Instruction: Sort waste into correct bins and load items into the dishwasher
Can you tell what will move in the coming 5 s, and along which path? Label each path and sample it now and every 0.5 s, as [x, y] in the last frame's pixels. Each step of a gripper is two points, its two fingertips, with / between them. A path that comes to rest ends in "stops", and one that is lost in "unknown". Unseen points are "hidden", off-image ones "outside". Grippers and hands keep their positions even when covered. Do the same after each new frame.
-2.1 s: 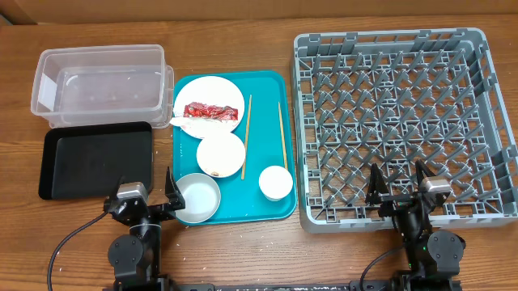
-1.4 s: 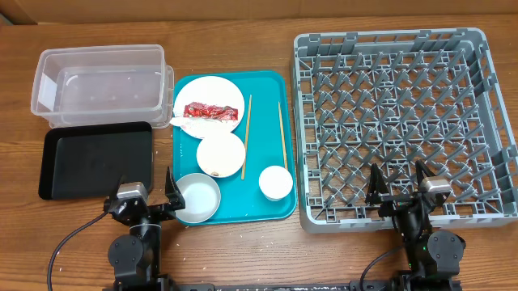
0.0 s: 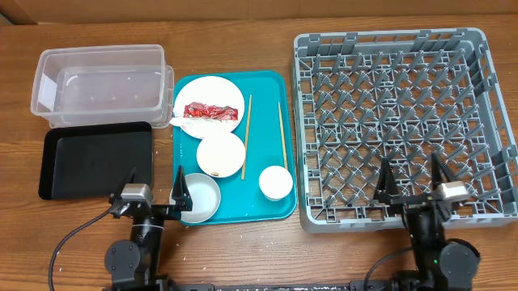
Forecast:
red wrapper: [210, 112] [210, 112] [210, 112] [210, 112] [211, 116] [211, 123] [211, 123] [205, 95] [142, 85] [133, 90] hidden
crumpled white napkin: [201, 120] [201, 120] [201, 120] [201, 120] [203, 120] [206, 120] [211, 116] [207, 87] [143, 78] [132, 84] hidden
robot's left gripper: [137, 167]/[180, 167] [118, 126]/[167, 126] [153, 80]/[198, 77] [186, 79]/[217, 74] [189, 109]/[221, 90] [193, 123]/[223, 104] [209, 116]/[209, 116] [199, 79]/[199, 79] [121, 66]/[123, 64] [114, 96]/[138, 71] [113, 96]/[146, 74]
robot's right gripper: [384, 158]/[431, 152] [399, 129]/[453, 122] [392, 86]/[443, 81] [368, 99]/[410, 91] [365, 104]/[406, 95] [364, 112]/[404, 104] stops

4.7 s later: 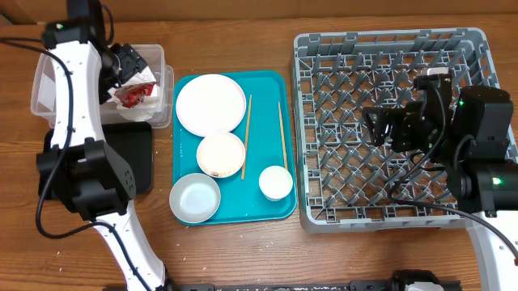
white cup: [275, 183] [275, 183] [275, 183] [275, 183] [275, 183] [275, 183] [279, 169] [275, 133] [274, 112] [270, 106] [276, 101]
robot's left gripper: [113, 95]/[141, 71] [130, 94]/[170, 74] [172, 130]/[214, 121] [231, 142]/[267, 150] [256, 170]/[276, 178] [259, 175]/[266, 178] [266, 171]/[266, 171] [260, 132]/[260, 132] [261, 114]/[261, 114] [261, 110]/[261, 110] [257, 117]/[262, 111]
robot's right gripper: [364, 112]/[404, 104] [360, 114]/[400, 106] [359, 115]/[398, 107] [359, 116]/[398, 108] [358, 121]/[397, 113] [358, 122]/[397, 115] [350, 123]/[384, 113] [321, 114]/[339, 105] [284, 123]/[290, 109] [278, 121]/[283, 108] [283, 105]/[291, 97]

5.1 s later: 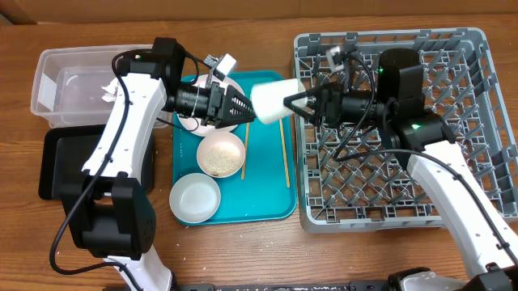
white cup: [278, 100] [330, 82] [347, 139] hidden [341, 196] stops
robot's left gripper: [254, 117]/[261, 112] [231, 108]/[246, 106] [210, 101]/[229, 100] [207, 102]/[226, 101] [206, 103]/[225, 101] [208, 108]/[226, 107] [237, 137]/[257, 140] [238, 154]/[253, 155] [242, 158]/[249, 158] [244, 161]/[244, 161] [245, 163]/[245, 163]
robot's right gripper: [288, 101]/[299, 97] [331, 81]/[354, 83] [345, 130]/[372, 134] [330, 176]/[356, 180] [332, 191]/[355, 195] [318, 163]/[355, 171] [372, 96]/[413, 114] stops

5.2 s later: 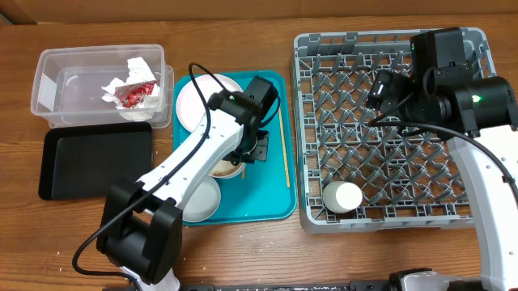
pale pink bowl: [223, 156] [216, 149] [185, 149] [152, 150] [132, 146] [117, 137] [105, 133] [95, 134] [109, 131] [139, 125] [161, 122]
white rice: [221, 162] [215, 154] [184, 154] [149, 154] [126, 154] [115, 163] [111, 169] stops
robot's left gripper: [247, 157]/[247, 157] [239, 147]/[239, 147] [205, 140]/[205, 140] [168, 135]/[168, 135] [136, 132]/[136, 132] [109, 133]/[109, 132] [98, 125]/[98, 125] [78, 129]/[78, 129] [88, 125]/[88, 125] [138, 115]/[138, 115] [197, 113]/[197, 113]

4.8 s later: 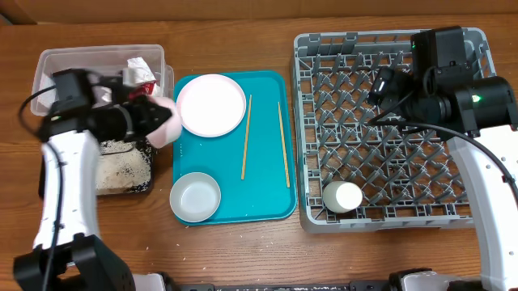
pale pink bowl: [161, 122] hidden hidden [224, 157] [225, 156] [225, 156] [226, 156] [228, 153] [244, 125] [314, 46] [376, 11]
wooden chopstick: [247, 137] [247, 137] [247, 137] [251, 136] [262, 135] [273, 135] [279, 134] stops
robot's left gripper: [172, 112]/[172, 112] [223, 121]/[224, 121] [234, 155]/[234, 155] [233, 157]/[242, 162] [189, 108]/[211, 109] [138, 103]/[180, 93] [127, 99]/[169, 87] [114, 103]/[156, 87] stops
robot's right gripper: [375, 91]/[418, 105] [375, 90]/[418, 104] [375, 89]/[418, 104] [371, 87]/[414, 102] [307, 85]/[342, 91] [248, 134]/[272, 134] [242, 150]/[257, 149] [249, 152]/[250, 152] [267, 129]/[267, 129] [348, 50]/[349, 50] [388, 14]/[389, 14]

